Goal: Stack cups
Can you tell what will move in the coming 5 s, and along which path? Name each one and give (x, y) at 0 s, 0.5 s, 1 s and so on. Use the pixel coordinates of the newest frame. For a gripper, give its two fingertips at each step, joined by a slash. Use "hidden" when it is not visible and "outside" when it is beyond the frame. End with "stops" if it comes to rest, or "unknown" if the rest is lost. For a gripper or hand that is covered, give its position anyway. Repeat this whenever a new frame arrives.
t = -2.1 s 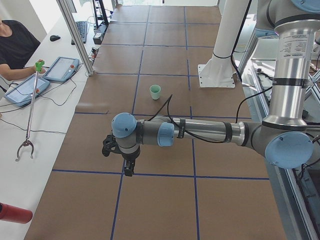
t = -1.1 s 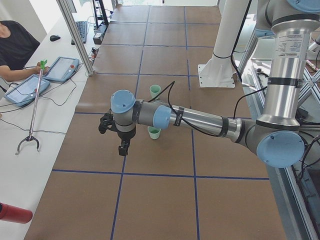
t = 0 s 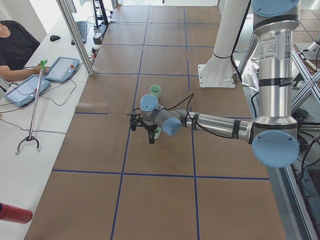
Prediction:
light green cup: (154, 131) (154, 131) (154, 131) (154, 126) (153, 111) (152, 93) (153, 82) (154, 83) (154, 85) (154, 87) hidden
black robot gripper: (151, 143)/(152, 137) (154, 143)/(154, 137) (155, 141)/(155, 136) (155, 132)/(155, 129) (154, 117)/(154, 113) (154, 99)/(153, 95) (155, 86)/(155, 83) (156, 86)/(156, 83) (155, 88)/(155, 85) (155, 89)/(155, 86) (145, 100)/(145, 97)

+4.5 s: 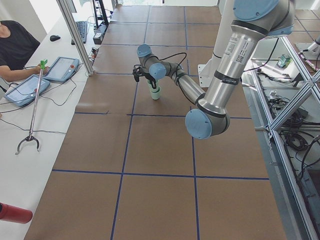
black robot gripper: (154, 89)/(154, 86) (144, 101)/(144, 97) (133, 113)/(134, 109) (127, 130)/(128, 125) (130, 156)/(131, 150) (132, 181)/(134, 174) (135, 183)/(136, 176) (138, 182)/(139, 176) stops

